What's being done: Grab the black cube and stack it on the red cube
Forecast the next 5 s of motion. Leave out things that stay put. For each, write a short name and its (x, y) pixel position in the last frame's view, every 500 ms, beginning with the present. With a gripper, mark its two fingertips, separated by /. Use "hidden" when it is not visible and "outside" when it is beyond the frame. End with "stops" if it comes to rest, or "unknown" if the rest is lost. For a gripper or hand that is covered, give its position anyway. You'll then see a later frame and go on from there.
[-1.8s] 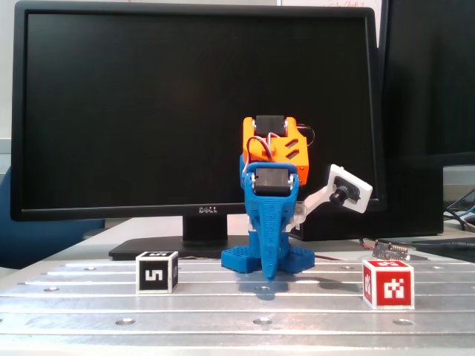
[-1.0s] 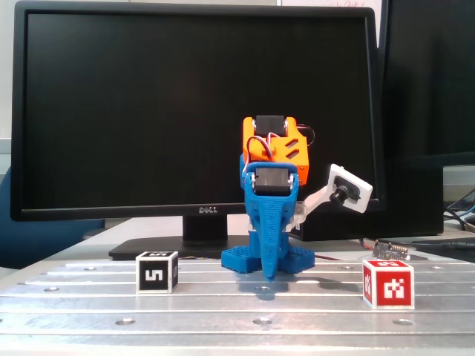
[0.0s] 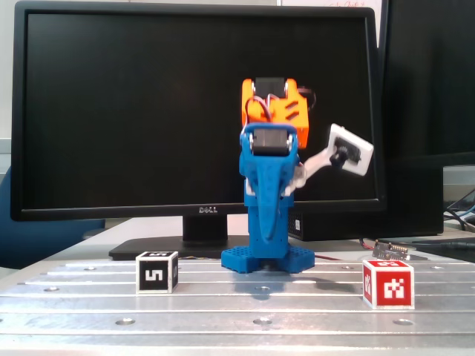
blue robot gripper: (266, 242)/(266, 239) (224, 223)/(228, 222) (181, 205)/(189, 206) (154, 208)/(167, 208) (122, 222)/(177, 223) (118, 238)/(183, 239) (121, 253)/(187, 255) (125, 268)/(191, 271) (123, 273)/(190, 277) (121, 273)/(187, 277) (114, 276)/(181, 279)

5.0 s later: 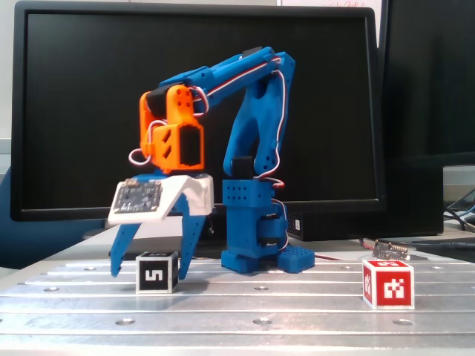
black cube: (157, 272) (154, 272) (152, 272) (144, 261) (155, 228) (223, 214) (303, 206) (379, 201) (379, 218) (381, 229) (381, 236)
blue robot gripper: (114, 276)/(181, 279) (109, 281)/(175, 282) (127, 284)/(173, 282) (123, 273)/(166, 271) (129, 241)/(175, 238) (204, 229)/(235, 224) (296, 222)/(305, 216) (382, 219)/(368, 211) (385, 236)/(369, 228) (385, 246)/(371, 238) (385, 253)/(373, 245)

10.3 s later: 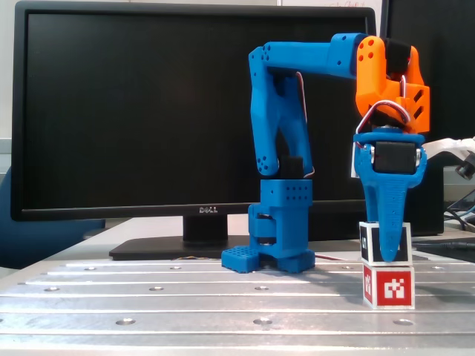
blue robot gripper: (388, 262)/(377, 254) (390, 262)/(376, 254) (392, 258)/(375, 252) (395, 229)/(374, 229) (375, 188)/(358, 190) (324, 177)/(317, 178) (278, 180)/(278, 178) (260, 196)/(262, 192) (249, 214)/(252, 211) (248, 234)/(251, 231) (246, 254)/(251, 251)

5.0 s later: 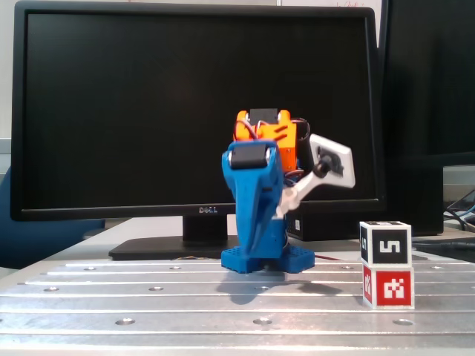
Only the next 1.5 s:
blue robot gripper: (246, 254)/(251, 251) (249, 278)/(253, 276) (249, 281)/(252, 278) (249, 282)/(252, 278)

